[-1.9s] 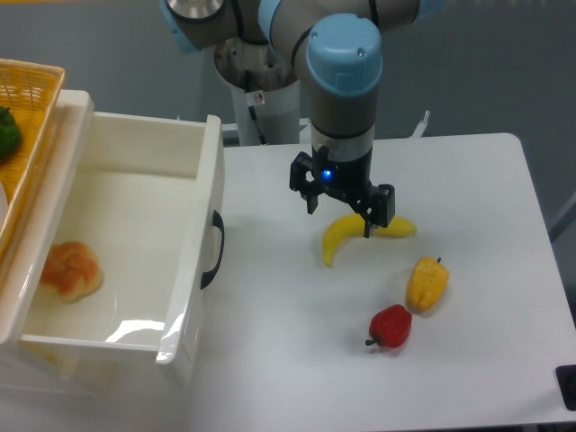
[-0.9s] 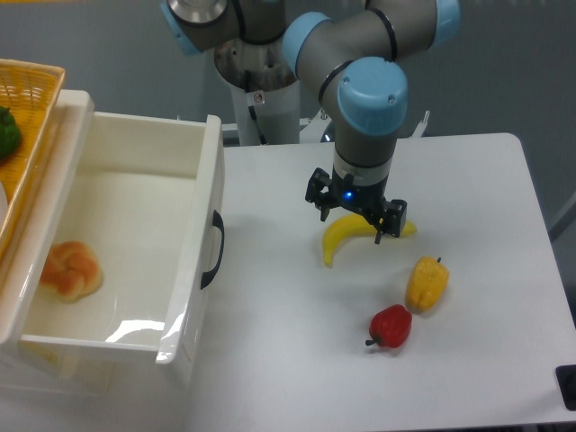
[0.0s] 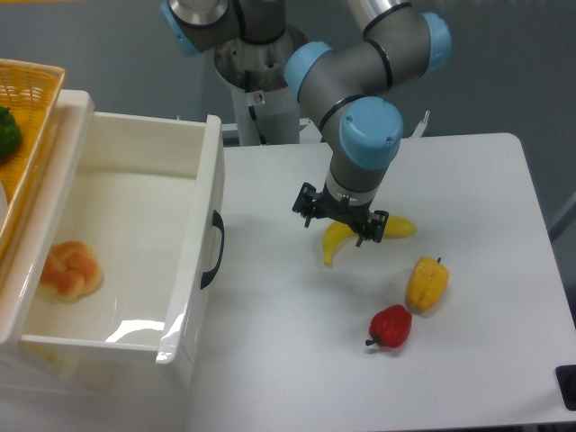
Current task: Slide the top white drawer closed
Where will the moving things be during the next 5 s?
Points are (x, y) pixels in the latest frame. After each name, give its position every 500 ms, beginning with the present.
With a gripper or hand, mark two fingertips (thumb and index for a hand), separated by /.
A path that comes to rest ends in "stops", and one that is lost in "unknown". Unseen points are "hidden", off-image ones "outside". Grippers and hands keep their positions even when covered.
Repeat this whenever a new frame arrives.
white drawer with black handle: (126, 241) (126, 241) (126, 241) (126, 241) (126, 241) (126, 241) (125, 240) (120, 238) (114, 237) (108, 238) (102, 237)
knotted bread roll: (70, 271) (70, 271) (70, 271) (70, 271) (70, 271) (70, 271) (69, 270) (64, 269) (54, 268) (41, 267) (30, 267)
gripper: (360, 239)/(313, 221) (329, 255)/(280, 246) (320, 262)/(271, 254) (302, 270)/(253, 260) (298, 273)/(249, 264) (292, 274)/(243, 265) (288, 274)/(239, 264) (281, 274)/(232, 264) (271, 274)/(222, 263) (259, 274)/(209, 262) (247, 274)/(198, 261)

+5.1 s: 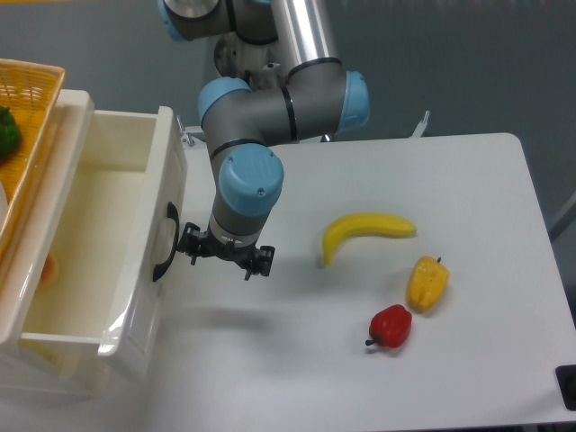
white drawer with black handle: (101, 237) (95, 236) (91, 236) (87, 236) (83, 236) (81, 235) stops
gripper: (246, 274)/(197, 260) (234, 272)/(185, 257) (225, 272)/(175, 256) (212, 270)/(162, 254) (200, 269)/(151, 252) (192, 269)/(143, 251) (188, 269)/(139, 251) (187, 269)/(138, 251) (185, 269)/(135, 251) (187, 269)/(138, 251) (230, 276)/(180, 259)

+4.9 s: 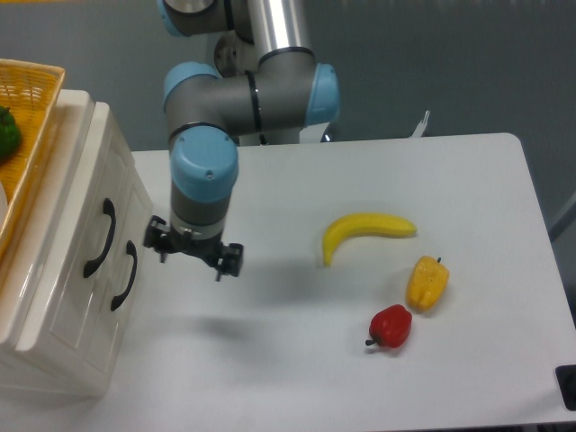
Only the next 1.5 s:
human hand: outside outside (104, 313)/(106, 261) (107, 284)/(110, 246)
gripper: (213, 276)/(162, 259) (303, 276)/(253, 259) (378, 263)/(332, 241) (445, 249)/(402, 222)

